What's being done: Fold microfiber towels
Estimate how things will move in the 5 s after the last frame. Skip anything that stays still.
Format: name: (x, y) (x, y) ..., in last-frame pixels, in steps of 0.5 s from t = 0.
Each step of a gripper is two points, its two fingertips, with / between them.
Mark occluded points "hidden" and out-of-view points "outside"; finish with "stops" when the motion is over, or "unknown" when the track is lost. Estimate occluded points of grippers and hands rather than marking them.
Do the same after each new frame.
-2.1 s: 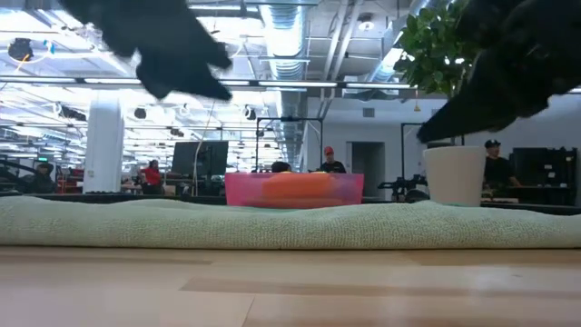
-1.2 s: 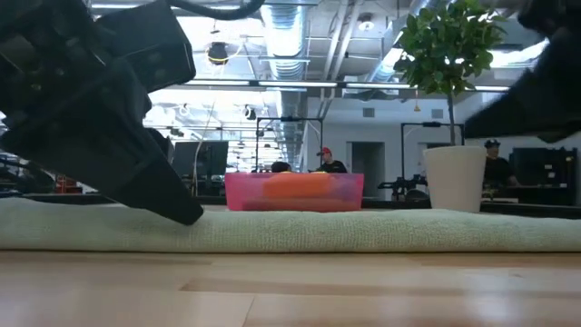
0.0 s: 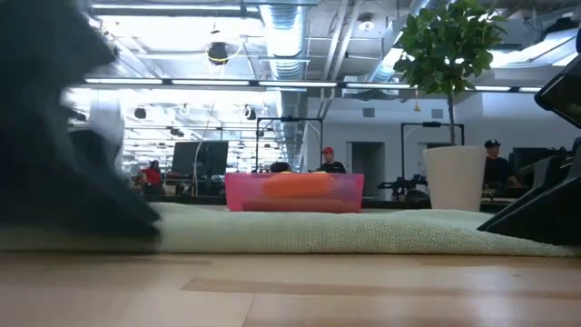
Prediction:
light green microfiber towel: (298, 229) (292, 228) (281, 234) (281, 234) (285, 235) (288, 236) (290, 237) (288, 230) (290, 232) (292, 237) (308, 231)
robot's left gripper: (173, 228)/(164, 236) (90, 243)/(87, 244) outside (122, 128)/(119, 115) (122, 248)/(121, 249) (124, 225)/(122, 226) (108, 255)/(106, 256) (160, 146)/(159, 146) (96, 212)/(60, 213) (155, 190)/(155, 195) (151, 227)/(153, 231)
robot's right gripper: (489, 243)/(480, 241) (489, 247)/(480, 243) (485, 247)/(477, 243) (483, 247)/(475, 243) (526, 255)/(509, 251) (477, 134)/(466, 141) (435, 259)/(424, 254) (418, 127)/(412, 130) (427, 164)/(425, 164) (422, 199)/(423, 198) (425, 222)/(429, 220)

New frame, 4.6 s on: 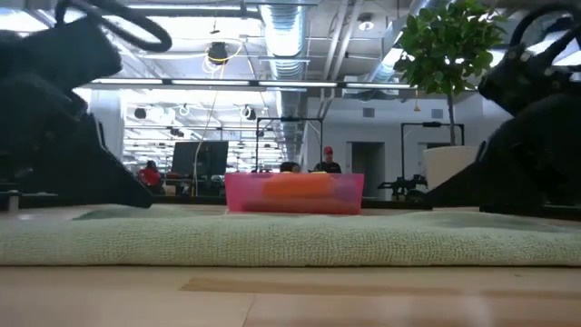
light green microfiber towel: (292, 237) (312, 230) (317, 226) (316, 225) (316, 225) (316, 225) (307, 224) (294, 215) (283, 203) (275, 207) (262, 205)
robot's left gripper: (149, 200)/(151, 205) (158, 228)/(161, 233) (172, 188)/(175, 192) (189, 86)/(186, 69) (204, 95)/(200, 65) (203, 97)/(200, 67) (197, 99)/(188, 63) (196, 99)/(185, 63) (196, 99)/(185, 63) (196, 99)/(186, 63) (198, 98)/(190, 63)
robot's right gripper: (422, 202)/(423, 201) (420, 223)/(425, 221) (406, 193)/(411, 192) (562, 177)/(531, 179) outside/(574, 191) outside/(567, 232) outside (473, 146)/(471, 145) (379, 115)/(378, 115) (358, 139)/(356, 138) (316, 134)/(314, 134)

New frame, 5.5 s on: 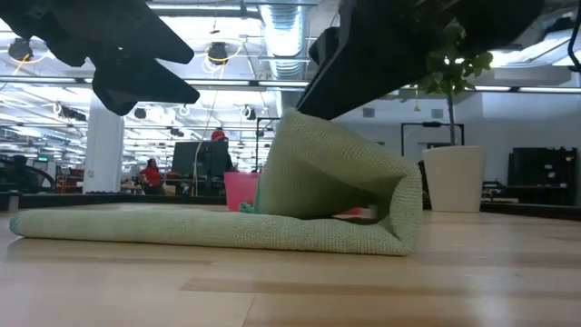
light green microfiber towel: (257, 205) (264, 216) (264, 216) (264, 216) (264, 216) (264, 216) (264, 216) (254, 218) (243, 220) (237, 221) (237, 221)
robot's left gripper: (199, 98)/(192, 61) (200, 99)/(195, 62) (231, 147)/(234, 133) (260, 188)/(263, 185) (255, 212)/(255, 214) (254, 212)/(254, 213) (279, 187)/(279, 188) (284, 178)/(284, 178) (271, 178)/(271, 178) (268, 185)/(268, 185) (264, 178)/(266, 181)
robot's right gripper: (300, 127)/(294, 128) (348, 56)/(332, 76) (440, 98)/(414, 113) (454, 93)/(426, 110) (453, 91)/(426, 109) (454, 93)/(427, 111) (455, 93)/(428, 111) (465, 90)/(434, 109) (465, 90)/(434, 109) (457, 101)/(430, 119) (379, 68)/(363, 85)

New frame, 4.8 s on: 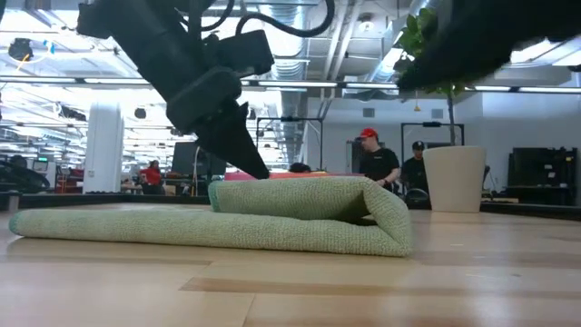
light green microfiber towel: (237, 221) (237, 221) (237, 221) (237, 221) (237, 221) (241, 215) (245, 213) (249, 216) (252, 217) (256, 219) (263, 224)
robot's left gripper: (266, 178)/(266, 179) (253, 175)/(255, 180) (192, 167)/(186, 177) (179, 165)/(173, 175) (181, 165)/(175, 174) (179, 180)/(175, 191) (180, 185)/(178, 194) (188, 181)/(187, 189) (251, 122)/(265, 111) (312, 152)/(330, 138) (308, 199)/(325, 192)
robot's right gripper: (428, 67)/(397, 91) (329, 69)/(321, 86) (245, 144)/(255, 141) (262, 168)/(271, 163) (278, 215)/(285, 203) (294, 207)/(295, 204) (318, 198)/(318, 196) (327, 210)/(324, 206) (356, 60)/(353, 73) (391, 179)/(391, 177) (414, 189)/(405, 186)

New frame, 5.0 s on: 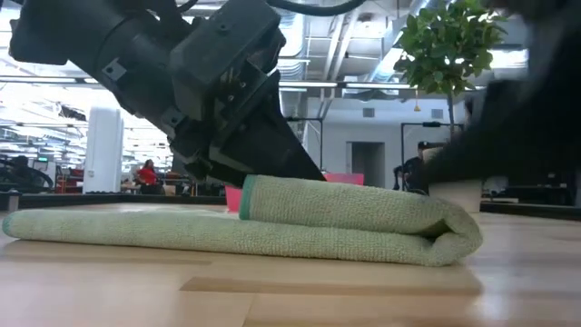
light green microfiber towel: (263, 224) (263, 225) (263, 226) (262, 229) (258, 231) (253, 230) (251, 231) (249, 232) (256, 228) (261, 226) (261, 226)
robot's left gripper: (308, 199)/(325, 192) (305, 202)/(321, 197) (333, 113)/(351, 95) (352, 181)/(364, 176) (313, 233)/(313, 233) (309, 238)/(309, 238) (312, 238)/(312, 238) (312, 236)/(313, 236) (288, 126)/(294, 121) (106, 137)/(111, 126) (12, 185)/outside
robot's right gripper: (414, 189)/(405, 186) (399, 196)/(398, 190) (399, 244)/(398, 233) (389, 245)/(390, 234) (390, 226)/(390, 216) (363, 195)/(372, 188) (378, 215)/(386, 208) (349, 215)/(360, 209) (351, 219)/(362, 213) (366, 112)/(370, 116) (364, 112)/(366, 119)

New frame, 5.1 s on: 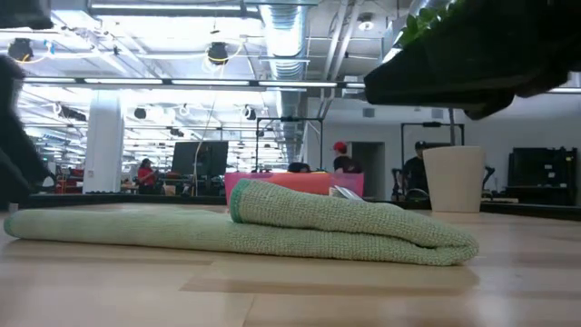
light green microfiber towel: (261, 226) (261, 226) (261, 226) (261, 226) (261, 227) (261, 233) (286, 222) (310, 201) (320, 203) (330, 209) (374, 200)
robot's left gripper: (36, 177)/(12, 198) (48, 201)/outside (72, 209)/(20, 249) (39, 250)/(36, 253) (49, 243)/(48, 244) (51, 241)/(50, 241) (137, 156)/(136, 157) (271, 72)/(271, 73) (312, 82)/(311, 82) (327, 117)/(327, 117) (334, 112)/(334, 112)
robot's right gripper: (364, 89)/(365, 100) (364, 86)/(365, 97) (355, 87)/(358, 98) (350, 72)/(350, 92) (261, 162)/(269, 167) (276, 225)/(278, 223) (275, 225)/(276, 224) (276, 229)/(278, 229) (276, 229)/(278, 229) (270, 214)/(273, 213) (344, 133)/(344, 135)

